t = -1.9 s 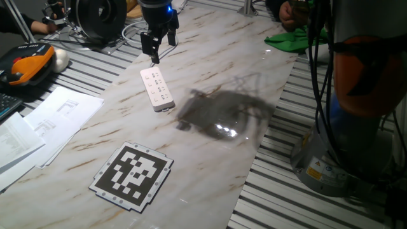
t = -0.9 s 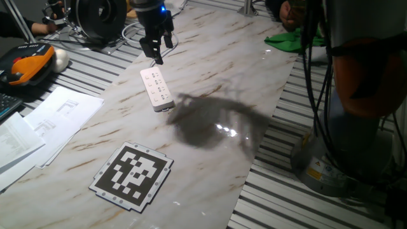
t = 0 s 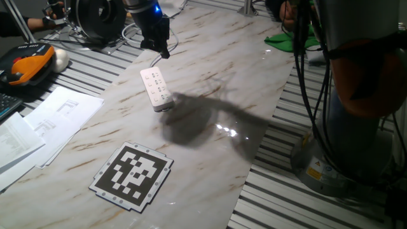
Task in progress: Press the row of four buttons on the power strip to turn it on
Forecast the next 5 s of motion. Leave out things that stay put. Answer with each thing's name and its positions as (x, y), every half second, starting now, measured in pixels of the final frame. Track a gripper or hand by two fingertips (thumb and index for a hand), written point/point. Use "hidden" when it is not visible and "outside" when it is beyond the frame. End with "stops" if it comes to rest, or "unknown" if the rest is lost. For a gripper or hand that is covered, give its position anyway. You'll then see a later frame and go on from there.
black robot gripper: (165, 59)/(165, 54) (165, 59)/(166, 55) (162, 60)/(167, 57) (156, 64)/(169, 59) (141, 71)/(169, 64) (138, 72)/(169, 65) (136, 74)/(167, 68) (127, 89)/(157, 83) (125, 93)/(154, 87) (125, 90)/(154, 84) (125, 88)/(154, 81)
human hand on the left: (52, 22)/(58, 5) (39, 14)/(44, 4) (29, 9)/(32, 4) (26, 9)/(29, 3) (31, 9)/(34, 3) (33, 7)/(35, 2) (33, 7)/(36, 2) (30, 13)/(35, 4) (29, 14)/(34, 4) (30, 8)/(34, 2) (31, 7)/(35, 2)

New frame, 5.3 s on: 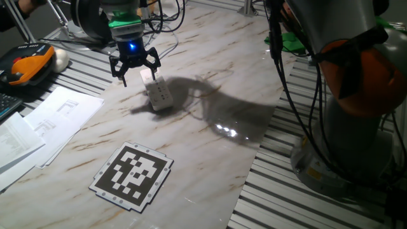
black robot gripper: (125, 87)/(154, 80) (125, 87)/(154, 80) (125, 87)/(154, 80) (125, 87)/(154, 80) (123, 79)/(151, 72) (121, 71)/(147, 64) (117, 75)/(143, 68) (119, 80)/(145, 74) (121, 83)/(147, 77) stops

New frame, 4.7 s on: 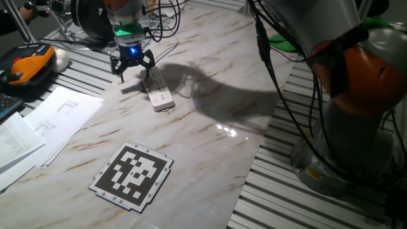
black robot gripper: (123, 83)/(148, 78) (121, 83)/(148, 78) (122, 83)/(148, 78) (122, 84)/(148, 79) (122, 85)/(148, 79) (122, 85)/(149, 80) (122, 87)/(149, 81) (124, 90)/(150, 84) stops

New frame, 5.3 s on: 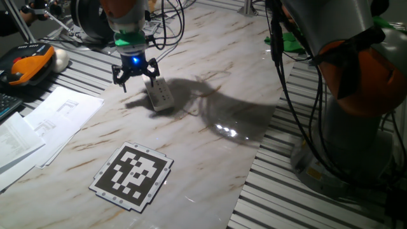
black robot gripper: (125, 93)/(153, 87) (126, 95)/(153, 89) (127, 98)/(154, 92) (127, 99)/(155, 93) (126, 100)/(155, 94) (127, 102)/(156, 96) (129, 105)/(157, 99) (129, 106)/(157, 101) (130, 106)/(157, 100) (132, 101)/(155, 95) (134, 96)/(152, 90)

